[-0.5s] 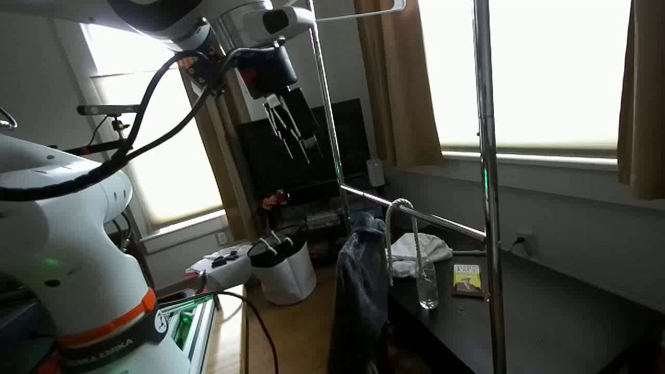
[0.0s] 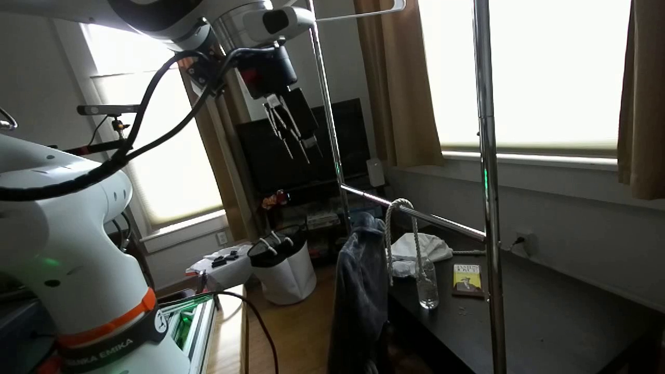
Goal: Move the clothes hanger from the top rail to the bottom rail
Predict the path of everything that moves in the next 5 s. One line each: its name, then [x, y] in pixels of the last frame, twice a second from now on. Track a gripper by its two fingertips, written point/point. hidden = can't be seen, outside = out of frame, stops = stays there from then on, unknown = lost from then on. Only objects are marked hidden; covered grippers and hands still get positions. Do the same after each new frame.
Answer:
gripper: [316, 162]/[299, 158] [316, 162]/[299, 158] [318, 156]/[300, 153] [305, 53]/[282, 62] outside outside outside outside/[278, 4] [310, 4]/[301, 14] outside outside

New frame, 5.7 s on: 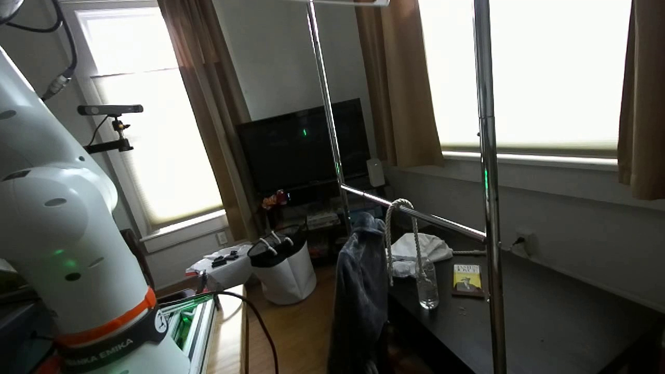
white plastic clothes hanger: [330, 0] [309, 58] [306, 130] [309, 152] [328, 181] [354, 194] [350, 209] [353, 215] [364, 215] [399, 219] [452, 224]
gripper: outside [275, 36]/[274, 38] [273, 103]/[273, 104] [274, 112]/[274, 114] [312, 153]/[310, 153] [337, 159]/[336, 159] [332, 178]/[331, 177] [338, 181]/[337, 181] [349, 184]/[348, 184] [358, 185]/[357, 184] [358, 173]/[349, 172]

